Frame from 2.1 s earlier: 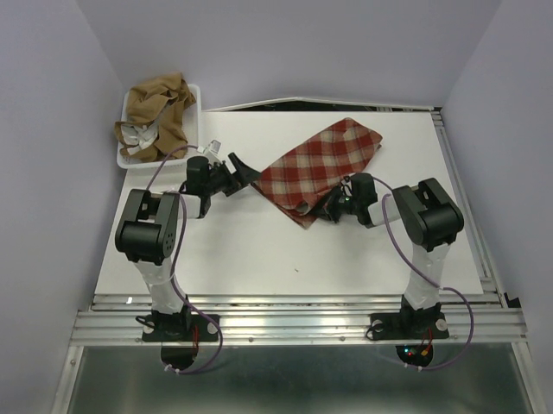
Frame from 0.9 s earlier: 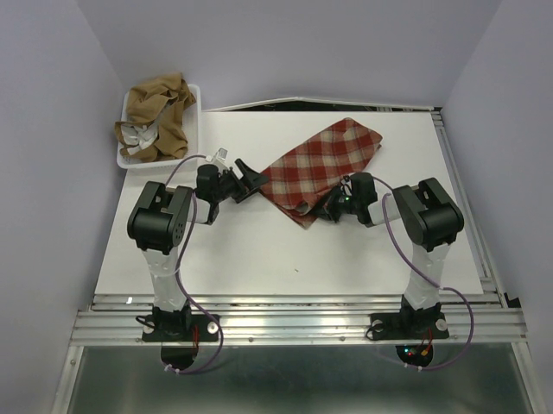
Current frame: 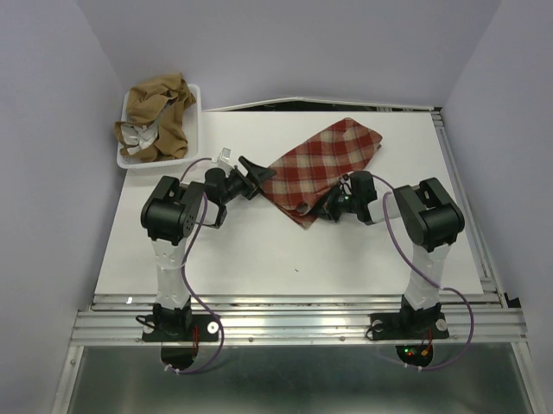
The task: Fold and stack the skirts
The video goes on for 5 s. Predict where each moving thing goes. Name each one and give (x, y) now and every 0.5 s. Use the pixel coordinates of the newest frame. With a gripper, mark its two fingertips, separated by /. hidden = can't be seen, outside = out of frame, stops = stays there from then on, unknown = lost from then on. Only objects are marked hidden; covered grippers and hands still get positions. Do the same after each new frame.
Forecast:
red plaid skirt: (318, 169) (317, 168) (317, 168) (316, 169) (319, 176) (322, 186) (322, 186) (322, 186) (313, 190) (306, 202) (312, 189)
robot's left gripper: (266, 182)/(275, 170) (259, 173)/(266, 161) (257, 172)/(264, 160) (253, 175)/(262, 163) (247, 171)/(258, 160) (234, 156)/(254, 152) (263, 159)/(283, 173) (282, 197)/(287, 205) (279, 223)/(279, 224) (275, 237)/(275, 238) (265, 203)/(268, 206)
robot's right gripper: (307, 211)/(307, 211) (309, 211)/(309, 211) (309, 211)/(309, 211) (310, 211)/(310, 211) (312, 215)/(316, 219) (324, 230)/(328, 233) (335, 205)/(339, 204) (323, 208)/(326, 208) (322, 212)/(326, 211) (323, 233)/(326, 233) (307, 261)/(311, 261)

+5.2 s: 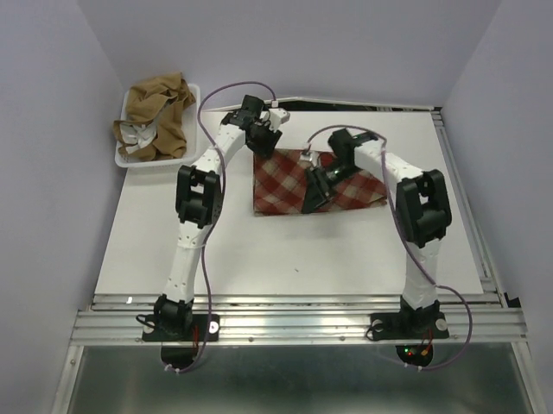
red plaid skirt: (314, 183) (319, 183) (320, 187) (317, 197) (318, 204) (318, 204) (318, 204) (318, 204) (318, 205) (321, 211) (321, 223)
robot's left gripper: (265, 152)/(273, 158) (272, 170)/(283, 179) (271, 210)/(281, 215) (264, 159)/(274, 163) (259, 181)/(269, 211) (269, 239)/(263, 265) (274, 228)/(269, 249) (295, 231)/(289, 251) (305, 238)/(300, 253) (305, 255)/(305, 256) (307, 269)/(307, 271)
robot's right gripper: (302, 214)/(307, 214) (341, 152)/(352, 148) (350, 188)/(358, 185) (328, 234)/(336, 236) (316, 210)/(325, 209) (303, 227)/(312, 226) (305, 228)/(313, 226) (304, 228)/(312, 226) (304, 229)/(311, 227) (306, 198)/(318, 194) (324, 178)/(336, 172)

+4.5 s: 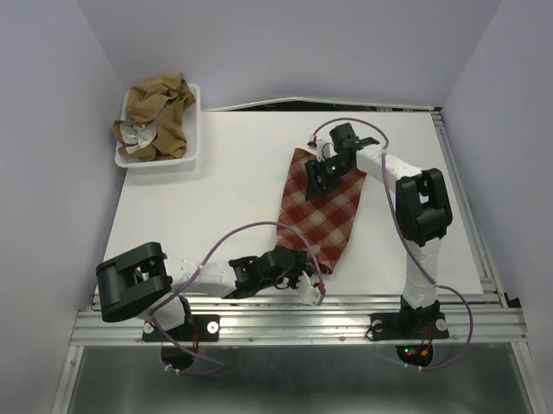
red plaid skirt: (321, 210) (321, 223) (321, 234) (322, 232) (322, 229) (322, 229) (322, 232) (316, 243) (313, 248) stops
robot's left gripper: (305, 255)/(305, 256) (307, 269)/(307, 271) (307, 277)/(306, 279) (307, 273)/(307, 276) (316, 263)/(316, 265) (315, 264)/(315, 266) (318, 260)/(318, 262) (320, 222)/(320, 224) (307, 199)/(309, 217) (300, 190)/(305, 201) (295, 223)/(299, 223)
robot's right gripper: (307, 198)/(318, 194) (324, 178)/(336, 172) (327, 195)/(337, 194) (325, 246)/(326, 247) (327, 248)/(327, 248) (319, 175)/(329, 176) (318, 190)/(325, 189) (305, 217)/(309, 216) (302, 219)/(308, 218) (305, 195)/(314, 194) (315, 233)/(320, 235)

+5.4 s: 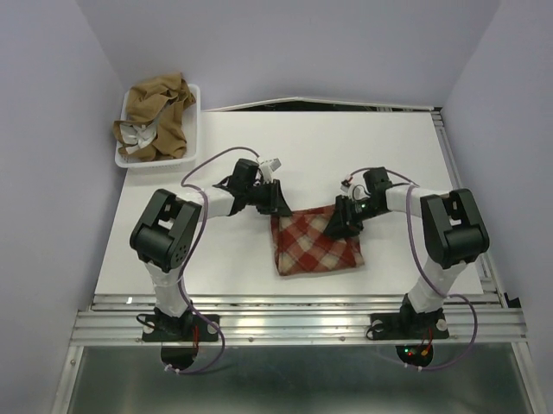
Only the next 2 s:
red plaid skirt: (315, 241) (331, 229) (353, 204) (379, 176) (400, 154)
robot's left gripper: (288, 212)/(291, 212) (247, 140)/(273, 152) (212, 157)/(240, 166) (217, 163)/(244, 170) (216, 165)/(242, 171)
robot's right gripper: (325, 234)/(333, 237) (339, 198)/(362, 192) (325, 234)/(347, 221) (366, 180)/(392, 177) (396, 159)/(421, 159)

